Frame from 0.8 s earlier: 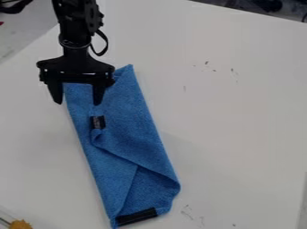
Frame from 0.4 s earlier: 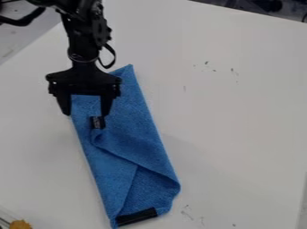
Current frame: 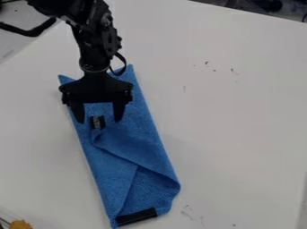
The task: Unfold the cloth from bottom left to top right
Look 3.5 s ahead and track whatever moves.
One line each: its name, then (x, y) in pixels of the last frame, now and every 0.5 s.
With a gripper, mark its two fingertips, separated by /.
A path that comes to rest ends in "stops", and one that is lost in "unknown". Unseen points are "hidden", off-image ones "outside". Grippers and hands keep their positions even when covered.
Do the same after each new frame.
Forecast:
blue cloth: (121, 145) (120, 144) (119, 142) (123, 139) (132, 141) (135, 140) stops
black robot gripper: (81, 123)/(118, 122) (89, 128)/(112, 126) (102, 122)/(114, 121) (127, 109)/(135, 109) (177, 120)/(185, 119) (187, 122)/(196, 119) (201, 115)/(225, 112) (211, 103)/(244, 104)

